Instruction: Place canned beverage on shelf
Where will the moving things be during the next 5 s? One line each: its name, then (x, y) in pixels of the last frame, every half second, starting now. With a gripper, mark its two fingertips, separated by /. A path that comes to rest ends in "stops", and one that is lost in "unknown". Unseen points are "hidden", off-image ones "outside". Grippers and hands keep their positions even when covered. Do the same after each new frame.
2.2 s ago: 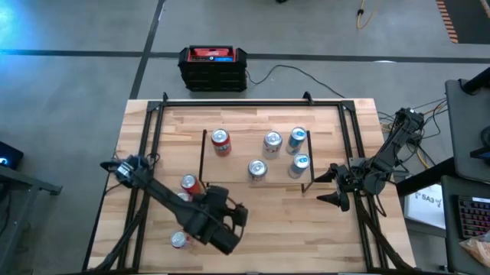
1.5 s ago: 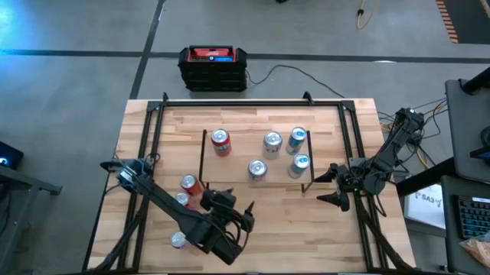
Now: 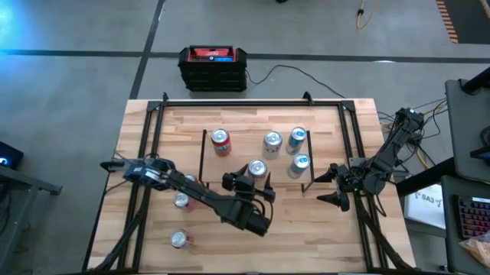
silver soda can: (257, 172) (260, 172) (262, 171) (268, 169) (274, 165) stops
robot's left gripper: (249, 164)/(269, 172) (252, 161)/(269, 167) (255, 161)/(270, 167) (265, 157)/(280, 164) (270, 157)/(284, 163) (270, 154)/(285, 161) (268, 153)/(283, 160) (265, 156)/(285, 164) (261, 161)/(282, 171) (255, 177)/(275, 185) (226, 194)/(248, 198)

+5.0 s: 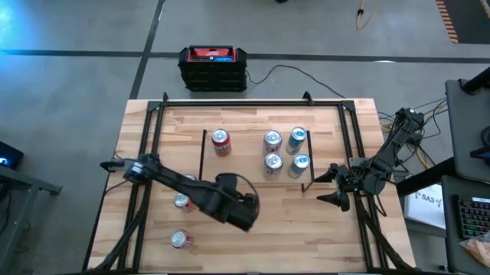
dark red soda can: (185, 202) hidden hidden hidden hidden hidden hidden hidden (205, 203) hidden hidden
robot's left gripper: (226, 194)/(248, 198) (186, 199)/(208, 198) (170, 204)/(192, 202) (175, 203)/(190, 201) (172, 201)/(192, 197) (174, 204)/(193, 201) (179, 202)/(194, 200) (179, 206)/(195, 203) (184, 213)/(200, 210) (207, 204)/(223, 204) (219, 184)/(235, 187)

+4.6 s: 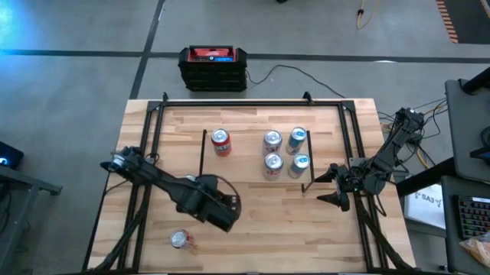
robot's left gripper: (209, 201)/(225, 202) (220, 181)/(237, 185) (224, 166)/(240, 172) (224, 161)/(240, 168) (221, 161)/(239, 168) (220, 163)/(241, 171) (221, 167)/(242, 176) (219, 171)/(241, 175) (217, 163)/(240, 166) (218, 159)/(239, 162) (224, 158)/(238, 160)

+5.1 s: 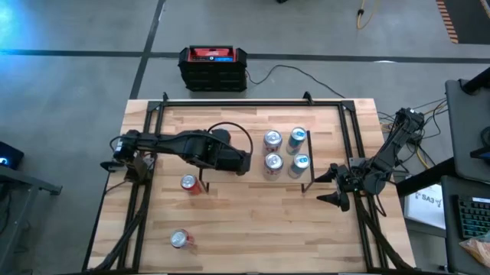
robot's left gripper: (224, 158)/(238, 160) (224, 167)/(239, 166) (225, 168)/(238, 168) (226, 171)/(236, 174) (225, 175)/(232, 180) (228, 181)/(234, 186) (231, 181)/(238, 186) (228, 180)/(234, 186) (226, 181)/(233, 187) (220, 178)/(227, 183) (213, 176)/(219, 181)

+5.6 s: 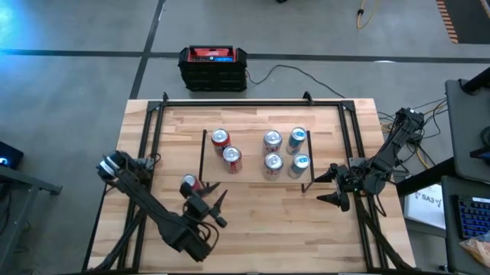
robot's left gripper: (221, 183)/(227, 189) (222, 172)/(232, 178) (216, 167)/(234, 180) (214, 168)/(231, 182) (216, 161)/(235, 173) (218, 159)/(237, 169) (220, 158)/(239, 168) (223, 155)/(243, 164) (227, 156)/(242, 163) (227, 156)/(243, 163) (231, 157)/(246, 165)

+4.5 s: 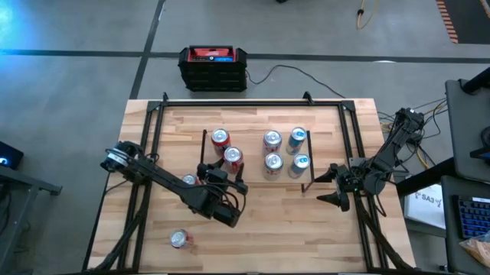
dark red soda can: (234, 160) (237, 161) (241, 163) (242, 162) (241, 163) (243, 163) stops
robot's left gripper: (227, 156)/(243, 163) (231, 157)/(246, 165) (233, 158)/(248, 166) (235, 157)/(250, 165) (232, 157)/(252, 168) (231, 160)/(251, 172) (232, 162)/(249, 175) (226, 163)/(246, 172) (237, 158)/(258, 170) stops

